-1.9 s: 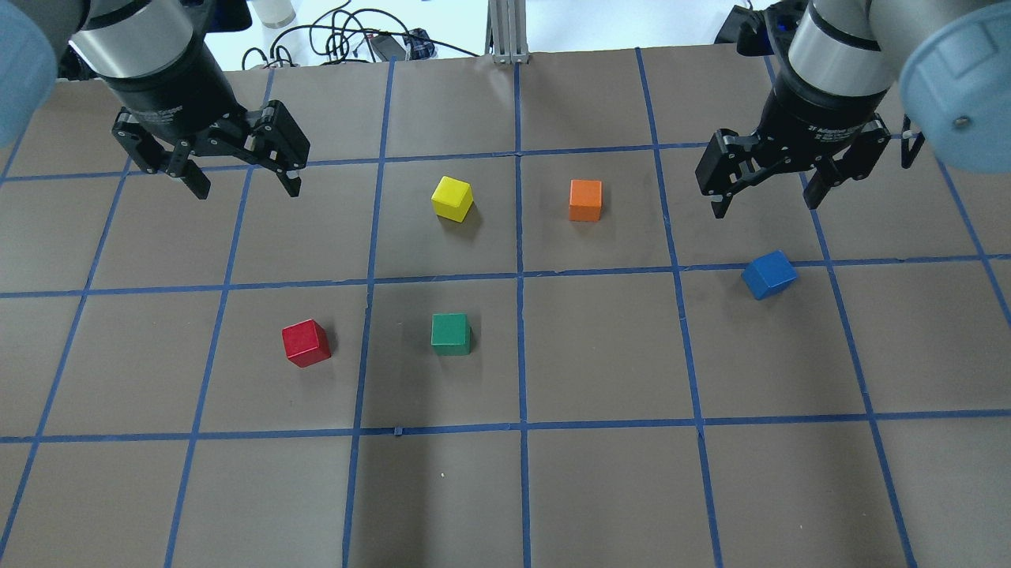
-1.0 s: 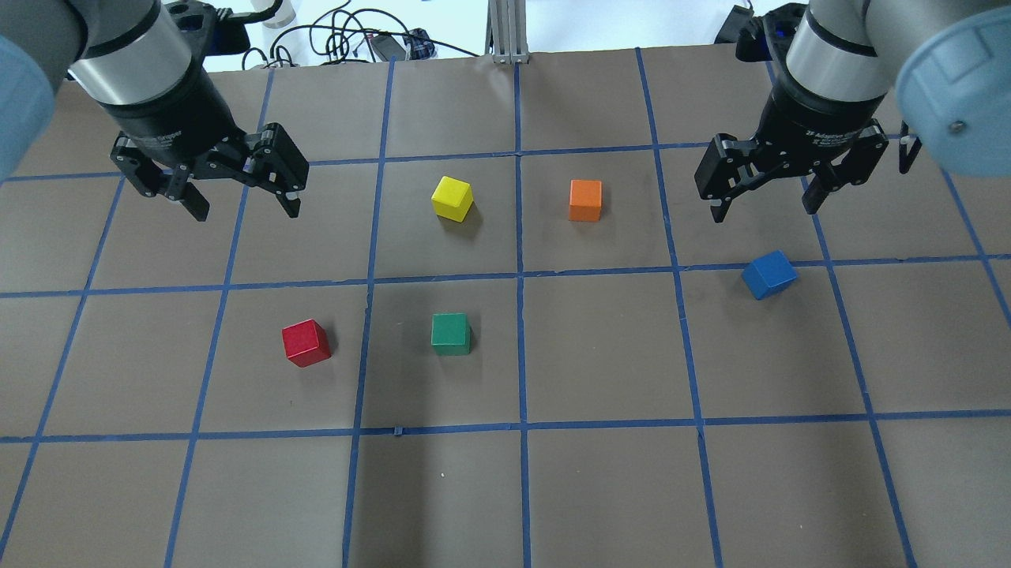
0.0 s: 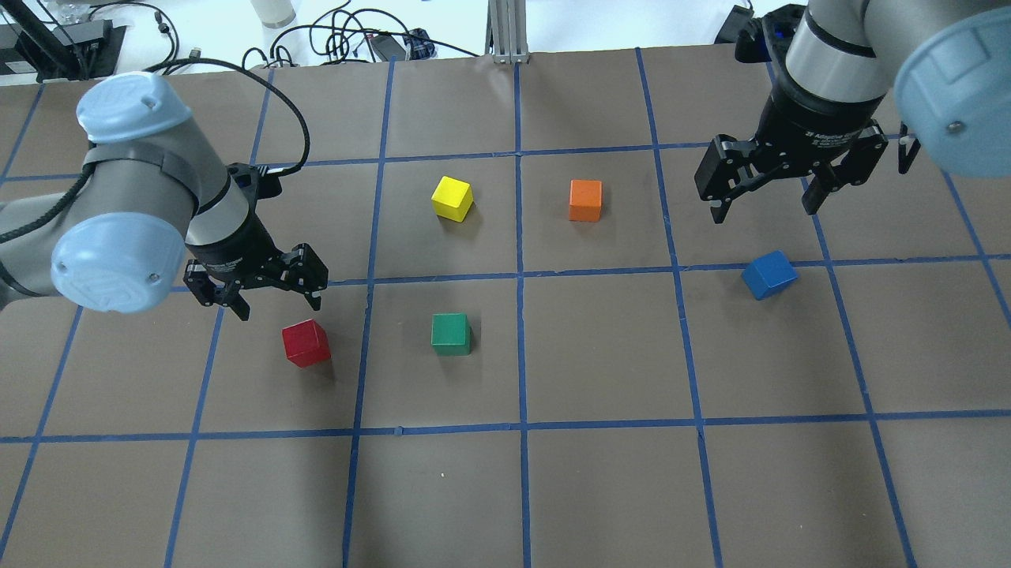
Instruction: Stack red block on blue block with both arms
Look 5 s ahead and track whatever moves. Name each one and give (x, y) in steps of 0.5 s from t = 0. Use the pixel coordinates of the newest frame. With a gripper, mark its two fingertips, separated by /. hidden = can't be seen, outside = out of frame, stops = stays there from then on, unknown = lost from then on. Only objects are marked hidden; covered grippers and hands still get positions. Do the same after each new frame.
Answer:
red block: (306, 342) (306, 342) (309, 340) (346, 311) (382, 283) (431, 271) (488, 269) (521, 268) stops
robot's left gripper: (249, 313)/(315, 304) (267, 345)/(327, 334) (281, 353)/(334, 344) (289, 312)/(323, 309) (373, 271)/(407, 275) (459, 253)/(494, 256) (492, 258)/(525, 260) (487, 255)/(542, 260) (409, 194)/(472, 198) (296, 187)/(369, 198) (249, 181)/(328, 190)
robot's right gripper: (718, 216)/(802, 209) (720, 217)/(804, 209) (721, 218)/(805, 210) (721, 224)/(805, 215) (721, 224)/(804, 215) (718, 222)/(801, 214) (718, 222)/(801, 214) (719, 222)/(802, 214) (713, 224)/(794, 217) (689, 200)/(765, 194) (582, 193)/(648, 189)

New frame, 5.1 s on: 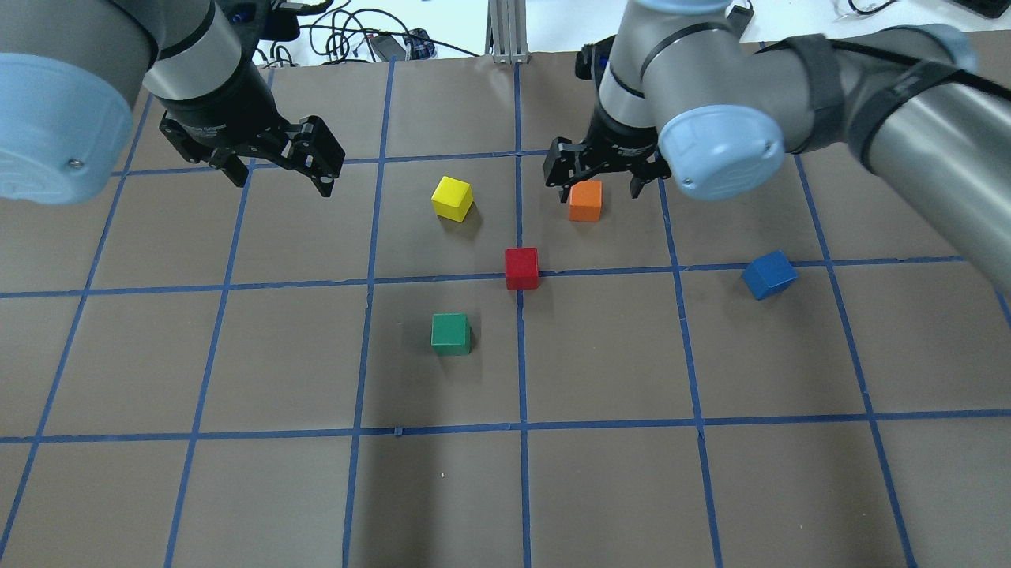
red block: (521, 268) (521, 268) (521, 268) (522, 268) (524, 268) (538, 261) (573, 247) (650, 245) (727, 243) (788, 246) (790, 261)
robot's left gripper: (248, 180)/(327, 188) (249, 168)/(329, 171) (248, 188)/(328, 192) (253, 196)/(332, 201) stops
robot's right gripper: (567, 197)/(632, 193) (522, 229)/(582, 226) (500, 250)/(556, 247) (499, 262)/(553, 259) (510, 267)/(544, 265) (523, 257)/(557, 255) (611, 228)/(649, 224) (710, 216)/(748, 209) (741, 228)/(775, 217) (768, 249)/(801, 238) (769, 261)/(801, 251)

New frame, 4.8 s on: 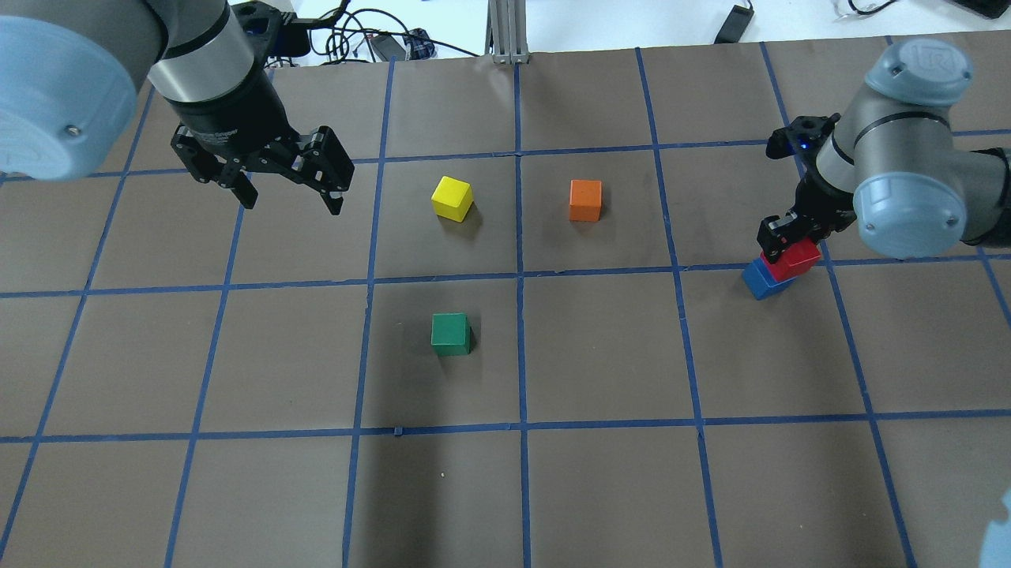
robot's right gripper: (770, 257)/(802, 247) (767, 266)/(799, 256) (767, 265)/(799, 254) (766, 263)/(798, 253) (766, 265)/(798, 255) (759, 264)/(811, 248) (781, 251)/(840, 231) (775, 229)/(845, 213) (730, 202)/(807, 191) (717, 208)/(795, 202) (705, 210)/(787, 207)

